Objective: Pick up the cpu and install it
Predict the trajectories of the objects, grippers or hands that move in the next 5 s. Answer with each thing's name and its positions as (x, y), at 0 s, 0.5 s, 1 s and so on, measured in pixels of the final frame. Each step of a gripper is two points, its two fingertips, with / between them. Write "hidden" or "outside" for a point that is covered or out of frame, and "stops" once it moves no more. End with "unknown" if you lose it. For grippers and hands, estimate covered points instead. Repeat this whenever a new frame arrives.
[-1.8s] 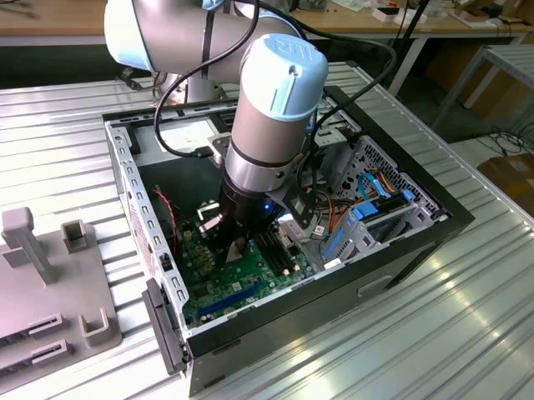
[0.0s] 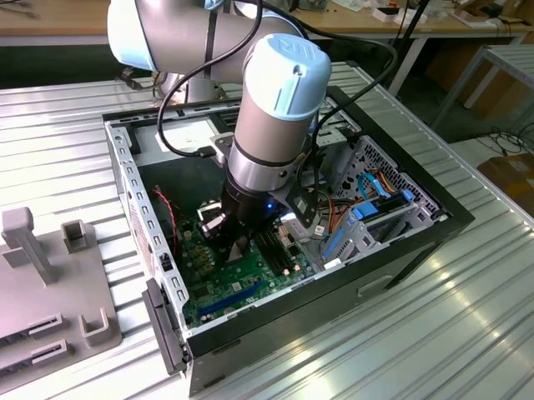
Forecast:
gripper: (241, 248)/(225, 256) (241, 248)/(224, 256) (241, 248)/(224, 256) (241, 249)/(224, 257) (240, 249)/(223, 257) (240, 243)/(223, 251) (240, 243)/(223, 250) (236, 245)/(226, 249) (232, 246)/(231, 247) stops

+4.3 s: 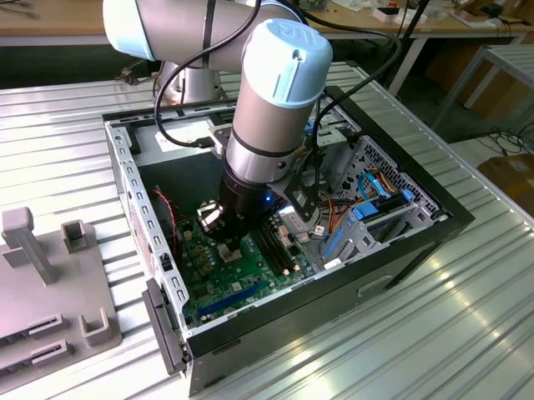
gripper: (232, 246)/(231, 247) (232, 246)/(232, 246) (232, 246)/(232, 246) (233, 246)/(232, 246) (239, 244)/(239, 244) (241, 242)/(241, 242) stops

